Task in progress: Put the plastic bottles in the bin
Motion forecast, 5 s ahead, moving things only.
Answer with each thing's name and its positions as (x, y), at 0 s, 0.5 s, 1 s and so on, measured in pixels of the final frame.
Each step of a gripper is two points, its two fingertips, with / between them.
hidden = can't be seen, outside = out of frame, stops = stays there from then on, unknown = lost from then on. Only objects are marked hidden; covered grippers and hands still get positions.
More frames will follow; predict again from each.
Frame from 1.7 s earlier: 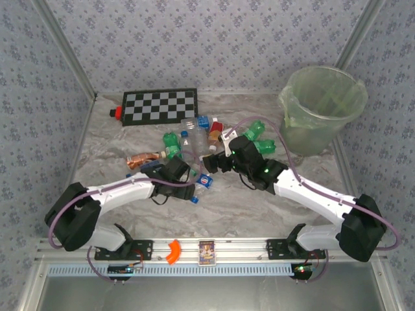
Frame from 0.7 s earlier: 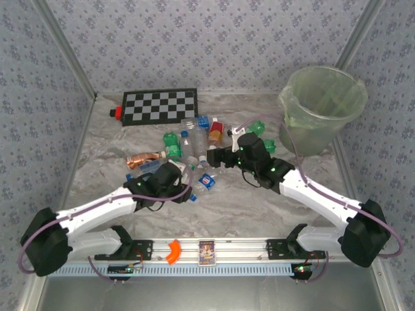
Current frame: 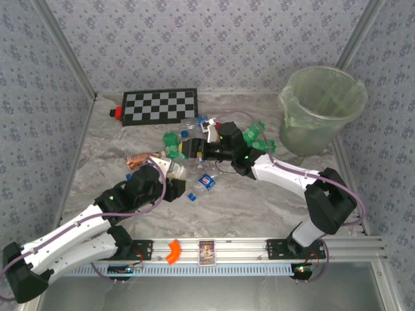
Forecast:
clear bottle with white label: (180, 166) (179, 167) (185, 163) (241, 123) (303, 92) hidden hidden hidden hidden hidden hidden
robot's left gripper: (172, 177)/(183, 181) (171, 178)/(183, 181) (164, 176)/(185, 182) (147, 175)/(169, 177) (148, 178)/(169, 180) (147, 179)/(168, 181) (144, 180)/(166, 181) (144, 178)/(166, 178) (141, 177)/(164, 172) (128, 174)/(148, 161) (128, 170)/(145, 156)
robot's right gripper: (181, 147)/(191, 149) (178, 149)/(184, 150) (184, 145)/(189, 146) (244, 103)/(251, 105) (323, 69)/(333, 76) (352, 69)/(361, 76) (337, 77)/(355, 88) (318, 78)/(344, 91) (276, 88)/(303, 95) (219, 136)/(242, 129) (205, 148)/(226, 137)

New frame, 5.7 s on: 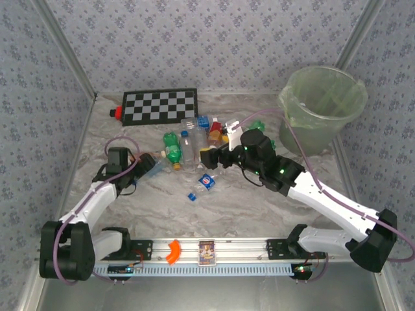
water bottle with pale blue label: (150, 171) (152, 171) (156, 172) (159, 170) (160, 171) (156, 170) (162, 170) (176, 159) (185, 163) (186, 161) (202, 148)
brown coffee bottle: (145, 159) (145, 159) (145, 157) (145, 158) (145, 159) (141, 154) (138, 143) (139, 133) stops
robot's left gripper: (133, 175)/(150, 161) (133, 174)/(150, 161) (140, 177)/(158, 165) (150, 187)/(169, 179) (152, 192)/(166, 188) (154, 190)/(161, 188) (157, 188)/(163, 187) (168, 181)/(174, 182) (178, 179)/(184, 181) (178, 178)/(184, 180) (159, 171)/(181, 177)
robot's right gripper: (202, 150)/(223, 138) (199, 152)/(220, 141) (200, 152)/(220, 141) (199, 153)/(220, 142) (198, 153)/(219, 142) (199, 152)/(220, 142) (200, 150)/(221, 141) (200, 147)/(214, 144) (185, 149)/(198, 148) (182, 146)/(190, 147) (192, 136)/(201, 137)

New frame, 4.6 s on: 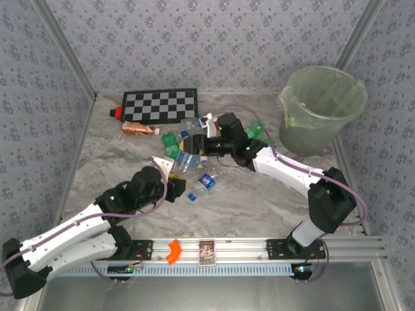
water bottle with pale blue label: (185, 160) (206, 145) (253, 122) (304, 98) (324, 94) (321, 104) (319, 106) hidden (327, 111) stops
robot's left gripper: (176, 177)/(184, 180) (155, 171)/(178, 176) (152, 173)/(174, 177) (153, 175)/(174, 179) (153, 178)/(174, 181) (153, 178)/(174, 181) (153, 178)/(175, 181) (162, 181)/(185, 185) (176, 186)/(194, 192) (184, 193)/(198, 199) (193, 195)/(199, 197)
robot's right gripper: (182, 146)/(190, 147) (203, 129)/(212, 130) (285, 82)/(297, 88) (333, 67)/(346, 77) (340, 75)/(355, 82) (324, 87)/(347, 95) (316, 84)/(342, 93) (281, 86)/(309, 93) (233, 121)/(259, 119) (227, 136)/(251, 132) (229, 140)/(253, 136)

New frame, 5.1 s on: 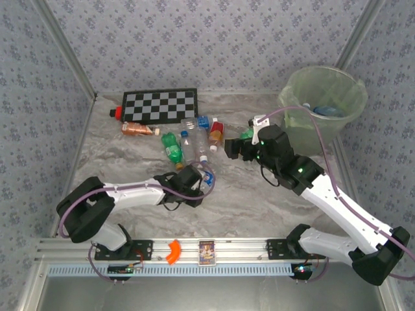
Pepsi bottle: (206, 180) (201, 162) (190, 155) (187, 155) (208, 139) (230, 124) (263, 114) (297, 103) (322, 98) (317, 109) (317, 109)
robot's left gripper: (194, 194)/(199, 197) (191, 180)/(197, 182) (184, 174)/(190, 176) (181, 174)/(187, 176) (175, 172)/(190, 178) (158, 171)/(178, 179) (154, 173)/(174, 180) (154, 175)/(173, 181) (151, 177)/(171, 183) (149, 176)/(171, 180) (146, 176)/(170, 176)
robot's right gripper: (229, 140)/(253, 136) (220, 136)/(240, 133) (190, 148)/(204, 144) (180, 146)/(192, 144) (180, 145)/(189, 144) (228, 109)/(238, 111) (306, 82)/(316, 91) (341, 74)/(350, 87) (341, 57)/(356, 79) (329, 59)/(346, 81) (272, 93)/(294, 103)

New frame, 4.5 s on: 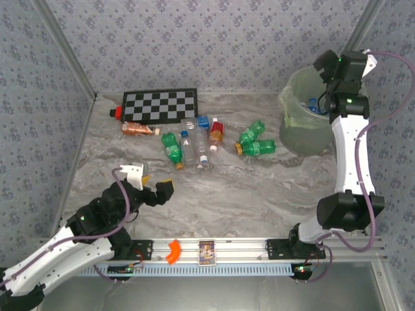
robot's left gripper: (149, 176)/(171, 180) (146, 176)/(170, 175) (136, 166)/(159, 158) (133, 158)/(149, 148) (141, 139)/(153, 129) (144, 136)/(154, 127) (144, 138)/(153, 128) (142, 143)/(150, 133) (143, 143)/(152, 133) (147, 142)/(152, 137) (143, 143)/(148, 138)
robot's right gripper: (328, 59)/(346, 81) (271, 94)/(293, 104) (228, 141)/(248, 139) (225, 153)/(244, 148) stops

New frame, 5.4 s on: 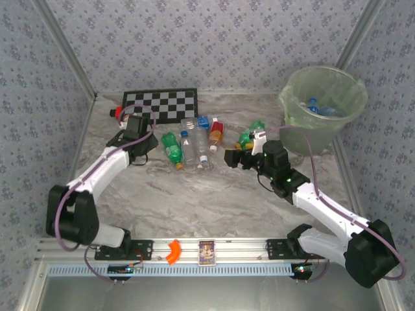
brown coffee bottle: (134, 127) (159, 130) (178, 143) (182, 146) (183, 147) (186, 145) (242, 116) (310, 80) hidden hidden (326, 108)
robot's left gripper: (144, 145)/(151, 140) (158, 150)/(166, 150) (173, 158)/(182, 162) (176, 162)/(184, 166) (175, 162)/(183, 166) (170, 160)/(186, 168) (159, 157)/(182, 166) (160, 161)/(181, 170) (159, 162)/(180, 171) (157, 166)/(178, 174) (157, 166)/(178, 173)
robot's right gripper: (226, 150)/(246, 146) (216, 135)/(230, 132) (183, 127)/(195, 124) (174, 132)/(186, 130) (175, 136)/(185, 134) (179, 134)/(188, 132) (238, 94)/(248, 96) (317, 61)/(332, 67) (339, 71)/(356, 74) (333, 77)/(364, 83) (310, 76)/(342, 80)

